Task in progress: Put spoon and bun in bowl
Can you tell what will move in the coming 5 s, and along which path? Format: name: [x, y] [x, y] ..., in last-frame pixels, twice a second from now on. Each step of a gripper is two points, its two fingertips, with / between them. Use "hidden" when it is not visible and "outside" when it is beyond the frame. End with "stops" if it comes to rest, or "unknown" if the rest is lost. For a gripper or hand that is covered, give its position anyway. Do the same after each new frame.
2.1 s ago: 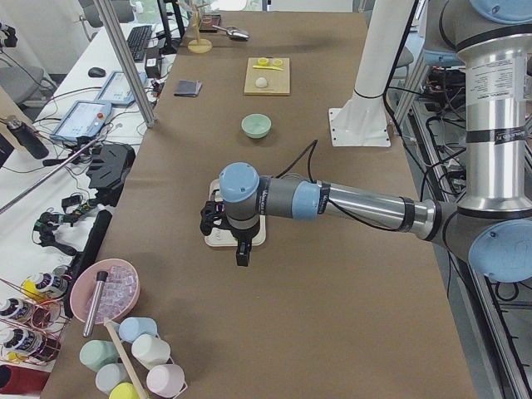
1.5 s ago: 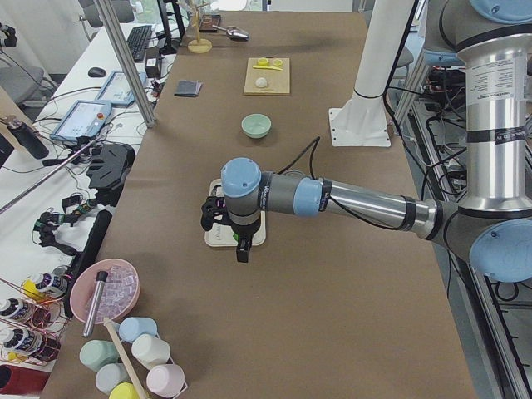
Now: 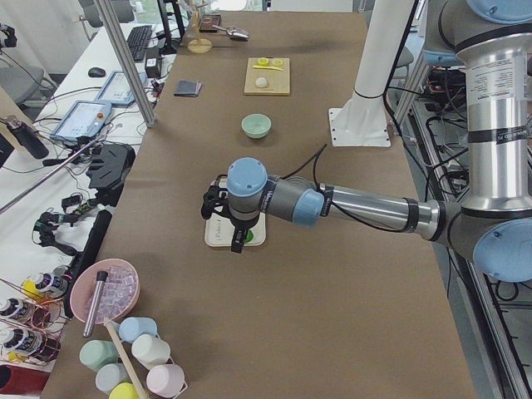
white bun: [261, 82] [261, 82] [261, 82] [261, 82] [261, 82] [260, 83] [259, 83] [257, 90] [255, 107] [254, 119] [253, 127]
left gripper: [236, 253]/[237, 249] [231, 231]/[232, 227] [230, 211]/[230, 207] [229, 191]/[229, 188] [229, 191]/[229, 188] [227, 191]/[227, 188] [226, 192]/[226, 188] [224, 194]/[224, 191] stops
right gripper: outside [266, 15]/[266, 12] [262, 37]/[263, 34] [258, 62]/[259, 58] [260, 80]/[260, 76] [260, 83]/[260, 79] [259, 84]/[259, 80] [257, 91]/[257, 88] [254, 105]/[255, 101] [253, 111]/[254, 107] [252, 113]/[253, 109]

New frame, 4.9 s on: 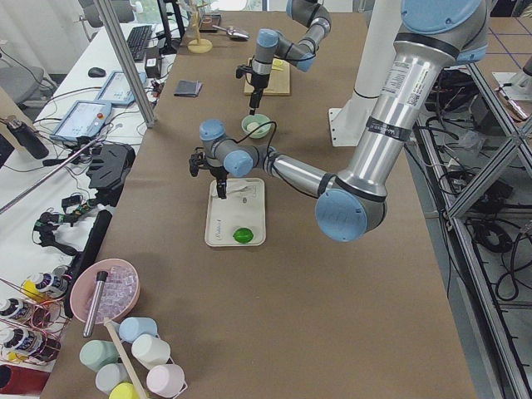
white spoon: [231, 190] [231, 190] [231, 190] [231, 190] [229, 186] [229, 160] [238, 129] [244, 124] [246, 126] stops
left gripper: [222, 199]/[222, 195] [223, 197]/[223, 194] [224, 196]/[224, 193] [225, 195]/[225, 192] [224, 187]/[224, 185] [225, 161]/[225, 159] [234, 131]/[234, 129] [241, 127]/[241, 124] [241, 131]/[241, 127] [239, 137]/[239, 132] [230, 161]/[231, 157]
right gripper: [252, 115]/[253, 111] [252, 110]/[252, 106] [251, 105]/[252, 101] [251, 100]/[252, 96] [250, 99]/[251, 94] [249, 90]/[249, 86] [249, 73]/[249, 69] [250, 62]/[251, 58] [251, 58]/[252, 54] [252, 51]/[253, 48] [258, 28]/[258, 25]

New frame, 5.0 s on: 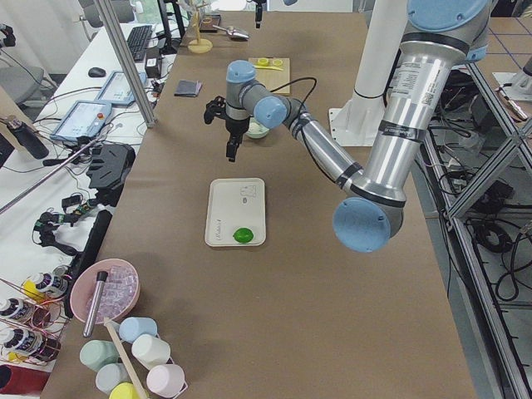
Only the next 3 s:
left gripper: [230, 161]/[231, 157] [234, 203]/[235, 199] [238, 245]/[239, 241] [240, 268]/[241, 263] [241, 271]/[242, 266] [241, 273]/[242, 269] [242, 275]/[243, 271]
right gripper: [258, 28]/[258, 25] [262, 21]/[262, 18] [266, 14]/[266, 11] stops

